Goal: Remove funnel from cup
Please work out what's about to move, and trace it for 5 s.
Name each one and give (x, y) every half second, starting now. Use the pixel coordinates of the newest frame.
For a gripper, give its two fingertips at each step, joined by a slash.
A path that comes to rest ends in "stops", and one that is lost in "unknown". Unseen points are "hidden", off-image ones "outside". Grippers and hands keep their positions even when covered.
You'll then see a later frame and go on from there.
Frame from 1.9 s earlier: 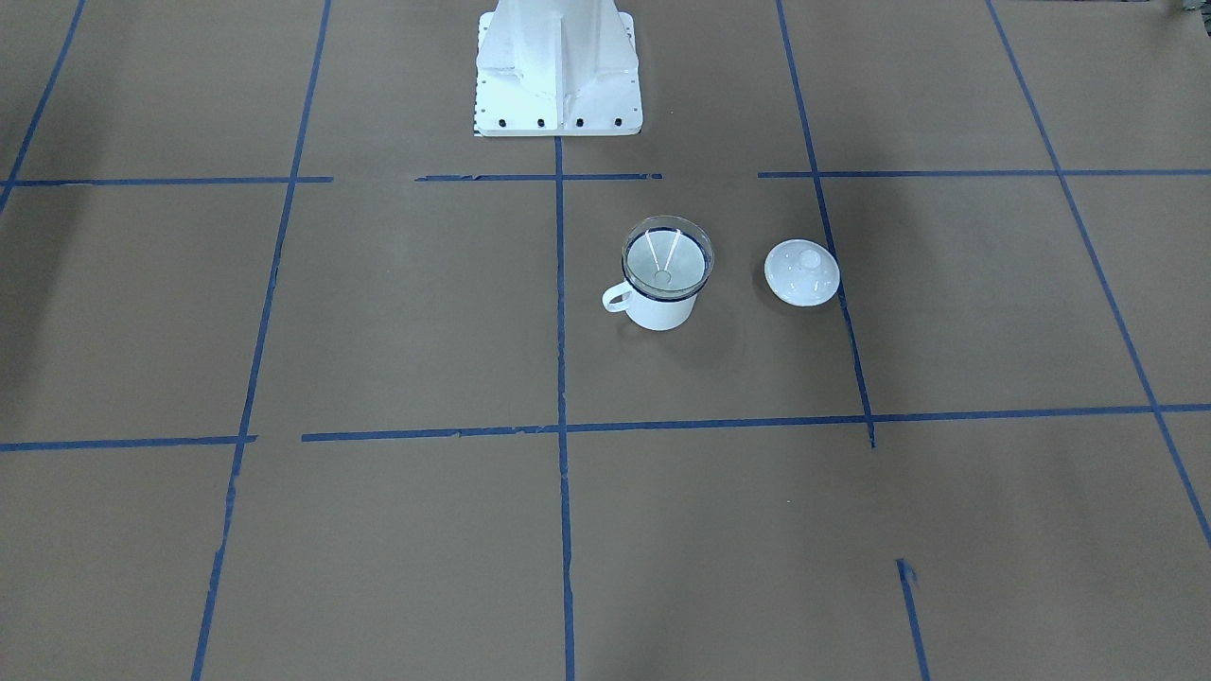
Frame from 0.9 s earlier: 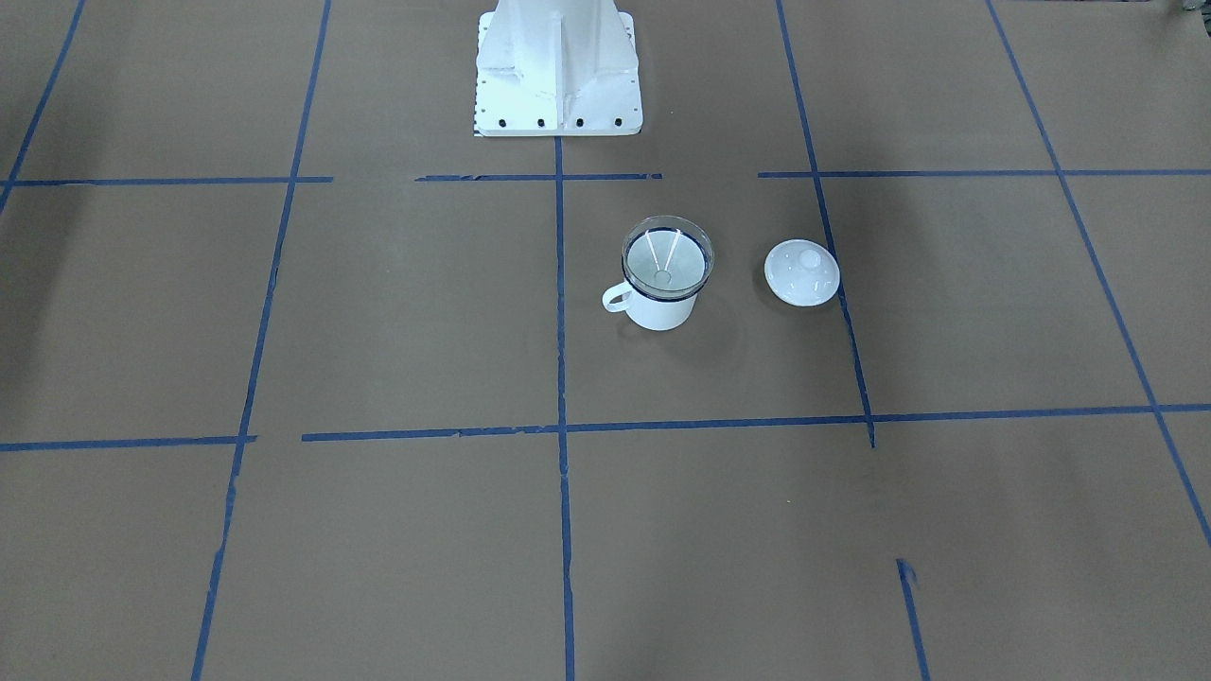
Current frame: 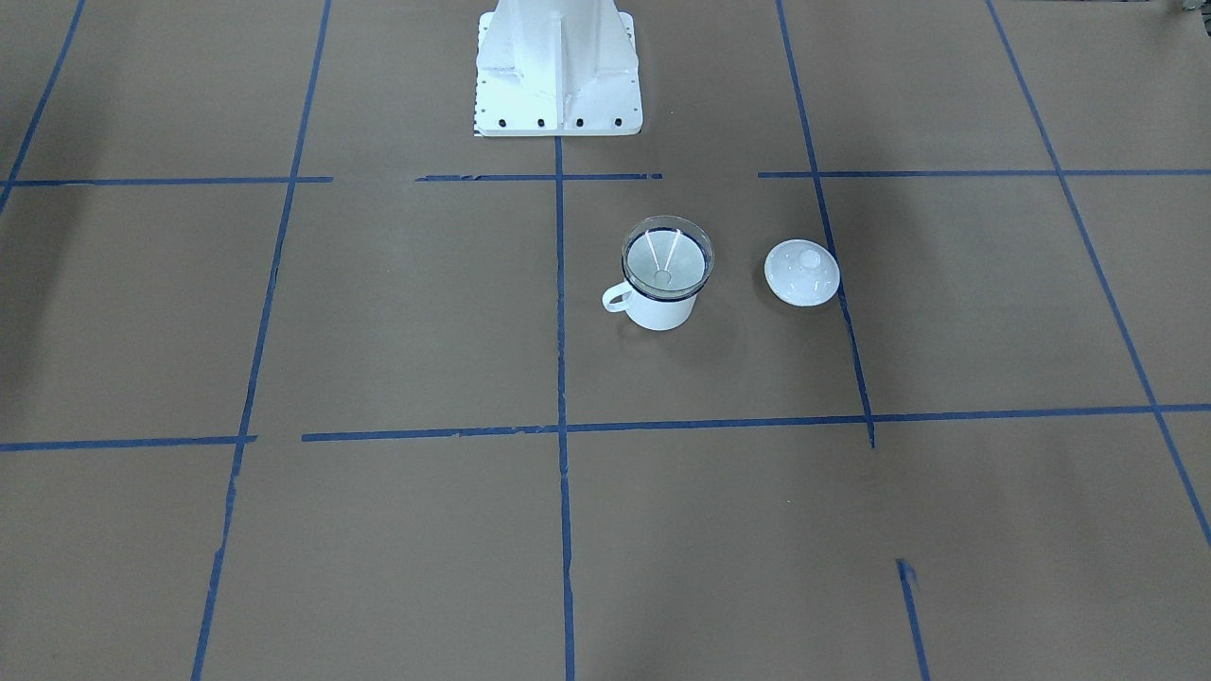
robot's left gripper: outside outside outside/(1187, 230) (1015, 271)/(946, 282) (830, 281)/(769, 292) (755, 262)/(703, 273) (732, 250)/(686, 260) (726, 252)/(689, 261) (721, 253)/(690, 260) stops

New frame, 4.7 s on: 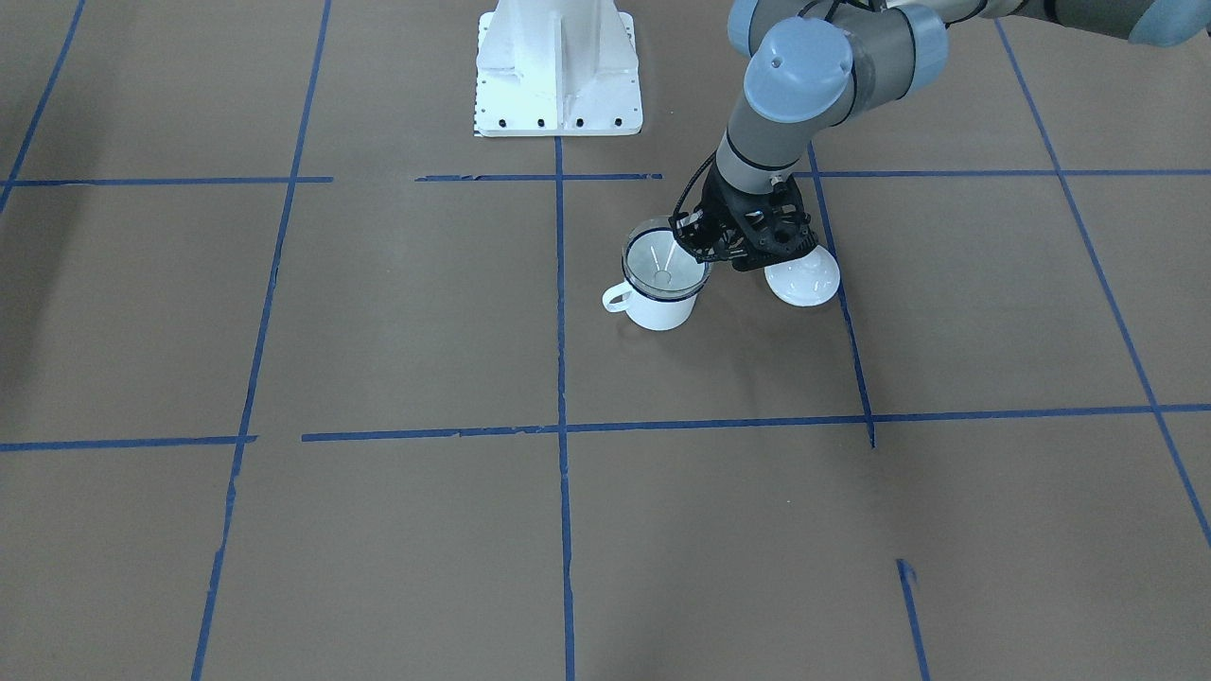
clear plastic funnel: (668, 259) (667, 261) (665, 263) (673, 267) (696, 272) (720, 277) (753, 355) (790, 461) (821, 556) (794, 539) (767, 521)
robot's left gripper: (716, 255)/(696, 259) (711, 254)/(699, 256) (706, 254)/(703, 255) (705, 246)/(702, 246) (724, 240)/(721, 240) (787, 277)/(784, 278) (843, 399)/(840, 399) (887, 513)/(884, 513) (863, 537)/(860, 537) (824, 517)/(822, 517) (816, 508)/(807, 509)

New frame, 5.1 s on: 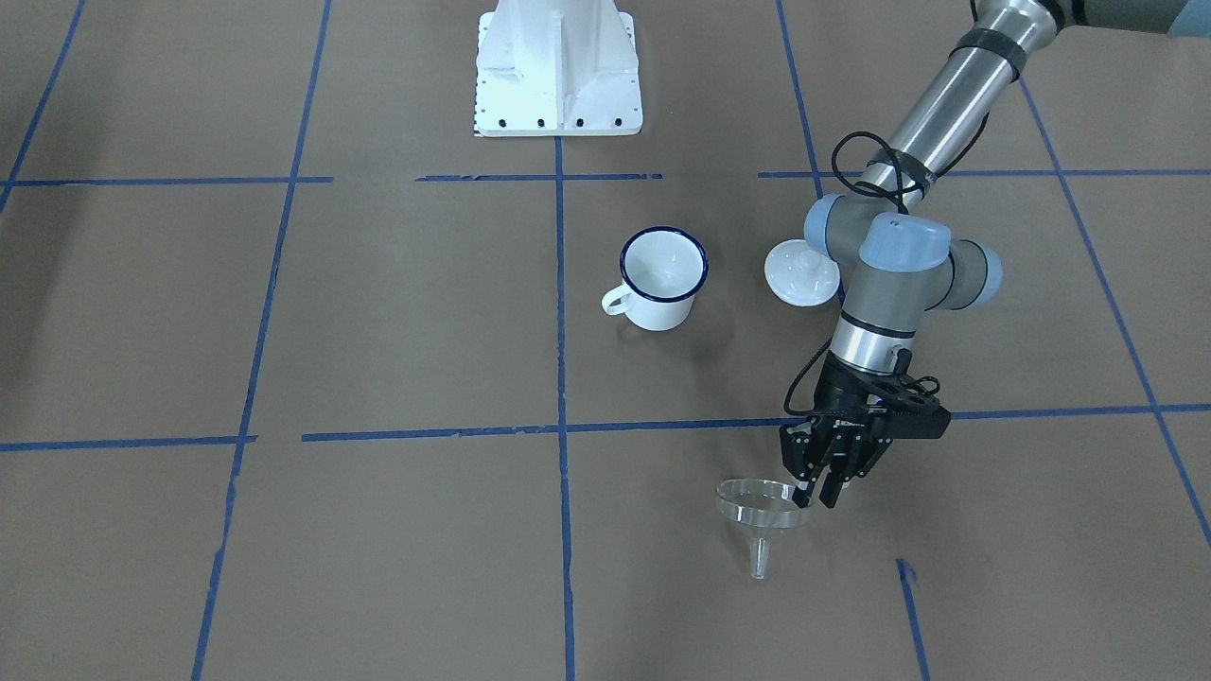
white round lid: (802, 272) (802, 272) (802, 272) (802, 272) (802, 272) (802, 272) (802, 272) (802, 272) (773, 270) (730, 267) (686, 264)
robot's left gripper: (822, 507)/(800, 508) (840, 466)/(778, 466) (874, 339)/(814, 345) (852, 259)/(798, 266) (825, 250)/(775, 259) (825, 257)/(781, 265) (823, 259)/(790, 266) (818, 260)/(795, 264) (812, 240)/(790, 245) (741, 218)/(716, 224) (693, 242)/(668, 251)

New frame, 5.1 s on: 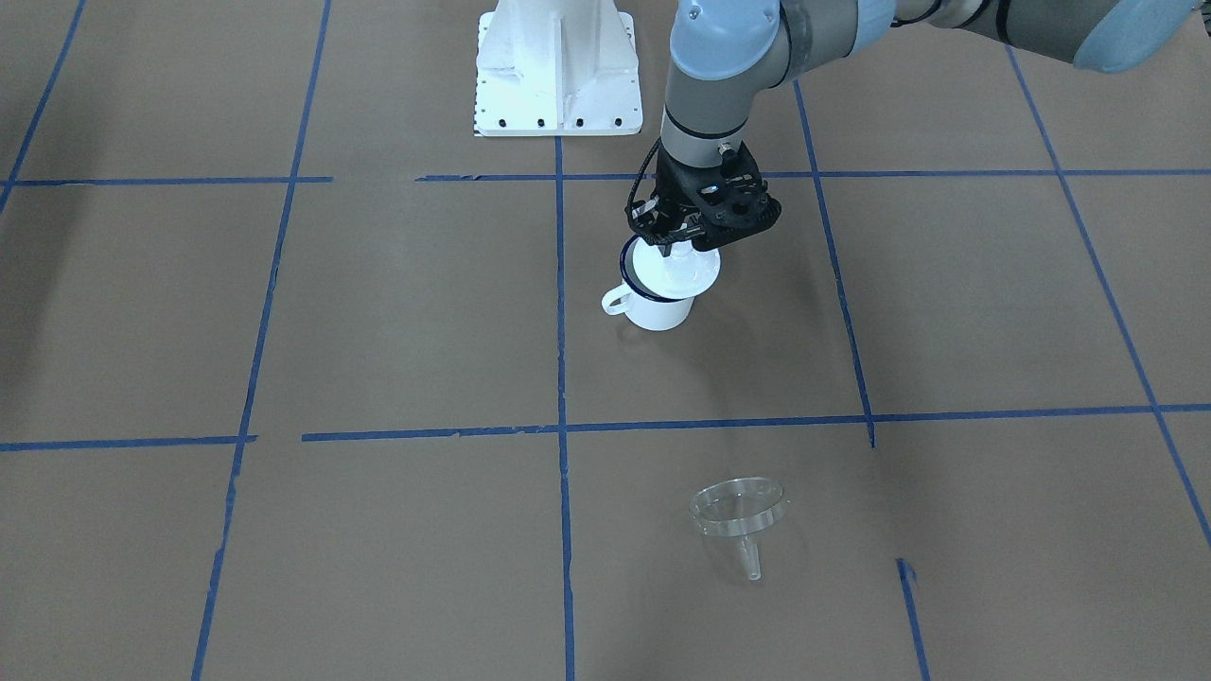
robot's left gripper: (689, 243)/(664, 252) (679, 241)/(654, 249) (677, 241)/(652, 249) (679, 243)/(655, 251) (679, 243)/(654, 250) (688, 239)/(644, 252) (714, 239)/(655, 254) (863, 278)/(793, 286) (1153, 310)/(1068, 310) outside outside

